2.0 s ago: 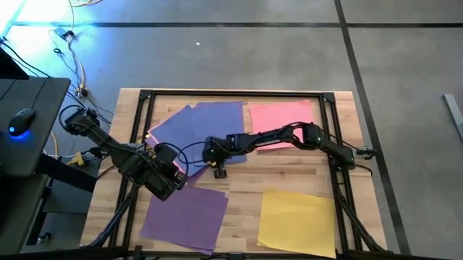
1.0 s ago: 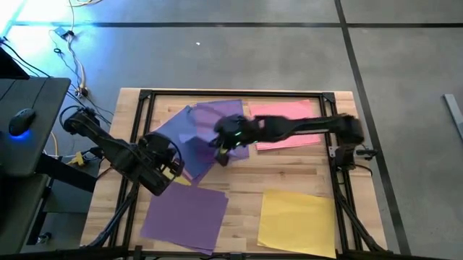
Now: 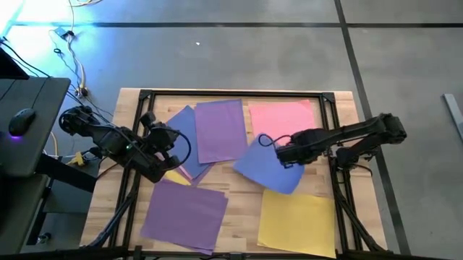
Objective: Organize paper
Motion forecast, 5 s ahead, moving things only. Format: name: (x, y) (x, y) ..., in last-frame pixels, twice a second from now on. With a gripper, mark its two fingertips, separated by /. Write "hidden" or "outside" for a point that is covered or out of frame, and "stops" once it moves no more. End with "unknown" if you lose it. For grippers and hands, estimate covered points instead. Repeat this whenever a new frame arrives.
blue paper sheet: (270, 163) (288, 172) stops
yellow paper stack: (297, 222) (297, 222) (297, 222) (297, 222) (296, 224) (293, 228) (292, 230) stops
robot's left gripper: (180, 132)/(180, 132) (183, 136)/(183, 136) (185, 136)/(185, 136) (187, 137)/(187, 137) (187, 138)/(187, 138) (187, 143)/(187, 143) (186, 145)/(186, 145) (187, 143)/(187, 143) (187, 142)/(187, 142) stops
robot's right gripper: (304, 159)/(304, 159) (315, 157)/(315, 157) (322, 155)/(322, 155) (317, 151)/(321, 148) (281, 192)/(285, 189) (282, 225)/(282, 225) (278, 235)/(278, 235) (272, 209)/(272, 209) (273, 191)/(273, 191) (264, 180)/(264, 180) (267, 183)/(267, 183)

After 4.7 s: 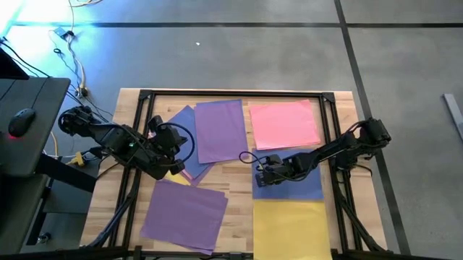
robot's left gripper: (187, 139)/(187, 139) (187, 139)/(187, 139) (187, 139)/(187, 139) (187, 138)/(187, 138) (187, 139)/(187, 139) (188, 139)/(188, 139) (198, 143)/(198, 144) (221, 151)/(221, 160) (223, 155)/(222, 164) (219, 163)/(219, 164) (224, 153)/(224, 153)
robot's right gripper: (265, 181)/(265, 181) (268, 183)/(268, 183) (267, 184)/(267, 184) (286, 224)/(286, 224) (290, 220)/(290, 220) (291, 220)/(291, 220) (279, 212)/(279, 212) (269, 170)/(269, 170) (273, 171)/(273, 171) (273, 171)/(273, 171) (272, 168)/(272, 168)

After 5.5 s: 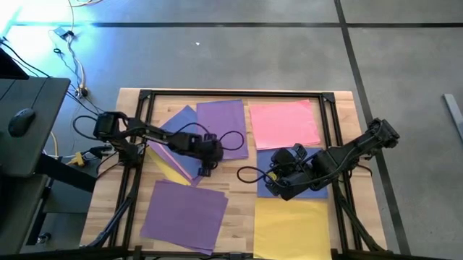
purple paper sheet: (221, 130) (223, 134) (225, 139) (224, 142) (223, 141) (221, 142) (216, 152) (208, 177) (213, 207) (218, 220) (218, 220)
blue paper sheet: (221, 129) (223, 134) (225, 138) (224, 141) (223, 140) (222, 143) (226, 145) stops
robot's left gripper: (217, 154)/(216, 163) (216, 159)/(215, 167) (217, 163)/(217, 163) (215, 167)/(215, 168) (213, 169)/(213, 170) (217, 159)/(217, 159) (207, 163)/(207, 163) (191, 166)/(191, 166) (180, 192)/(180, 192) (168, 217)/(168, 217) (154, 215)/(154, 215)
robot's right gripper: (271, 165)/(271, 165) (271, 167)/(271, 167) (271, 166)/(271, 166) (270, 165)/(270, 165) (270, 165)/(270, 165) (270, 165)/(270, 165) (268, 159)/(268, 159) (267, 160)/(267, 160) (259, 170)/(259, 170) (246, 210)/(247, 204) (239, 199)/(244, 190)

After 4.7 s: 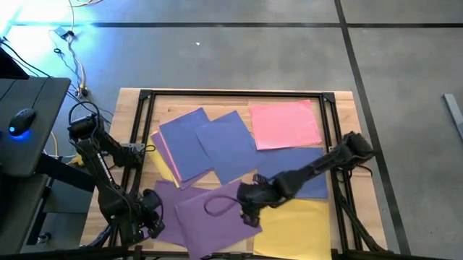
purple paper sheet: (218, 220) (218, 220) (211, 218) (205, 217) (198, 216) (196, 216) (193, 216) (192, 215) (188, 214) stops
robot's left gripper: (158, 218)/(158, 218) (155, 217)/(155, 217) (162, 225)/(162, 225) (153, 218)/(153, 218) (150, 222)/(150, 222) (153, 220)/(153, 220) (138, 215)/(138, 215) (145, 213)/(145, 213) (147, 214)/(147, 214) (146, 212)/(146, 212) (160, 247)/(160, 247)
robot's right gripper: (243, 208)/(246, 199) (240, 200)/(245, 192) (223, 204)/(230, 202) (226, 205)/(233, 202) (229, 229)/(236, 225) (224, 226)/(231, 223) (232, 229)/(239, 225) (224, 229)/(229, 227) (215, 227)/(219, 224) (209, 224)/(213, 221) (207, 191)/(210, 188)

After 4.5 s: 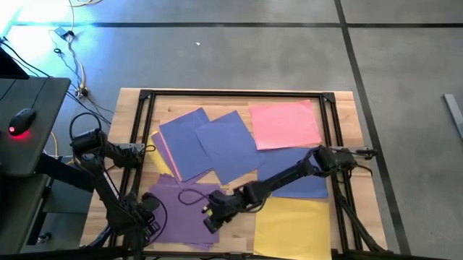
purple paper stack: (185, 212) (185, 212) (185, 212) (184, 212) (184, 213) (183, 214) (183, 215) (183, 215) (185, 216) (189, 218) (192, 218)
robot's left gripper: (146, 212)/(146, 212) (160, 247)/(160, 247) (163, 249)/(163, 250) (162, 232)/(162, 232) (157, 241)/(157, 241) (156, 234)/(156, 234) (151, 222)/(151, 222) (147, 221)/(147, 221) (164, 192)/(164, 192) (162, 213)/(162, 213) (164, 207)/(164, 207)
robot's right gripper: (209, 224)/(213, 221) (207, 191)/(210, 188) (207, 183)/(210, 180) (212, 200)/(215, 196) (213, 193)/(216, 189) (213, 193)/(214, 193) (217, 204)/(217, 204) (220, 207)/(220, 207) (214, 223)/(214, 222) (222, 215)/(222, 215) (222, 211)/(222, 211)

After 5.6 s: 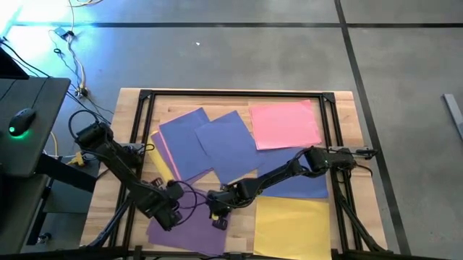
blue paper sheet: (229, 147) (229, 147) (229, 147) (229, 146) (231, 147) (230, 150) (254, 156) (290, 172) (290, 181) (289, 178) (289, 176)
robot's left gripper: (171, 202)/(171, 202) (173, 210)/(173, 210) (171, 217)/(171, 217) (165, 219)/(165, 219) (165, 220)/(165, 220) (175, 193)/(175, 193) (178, 168)/(178, 168) (180, 159)/(180, 159) (182, 151)/(182, 151) stops
robot's right gripper: (215, 213)/(215, 213) (208, 207)/(208, 207) (215, 187)/(215, 187) (223, 185)/(222, 174) (231, 179)/(231, 176) (220, 164)/(220, 164) (274, 139)/(274, 139) (302, 147)/(302, 147) (303, 151)/(303, 151) (309, 150)/(309, 150) (310, 153)/(310, 153)

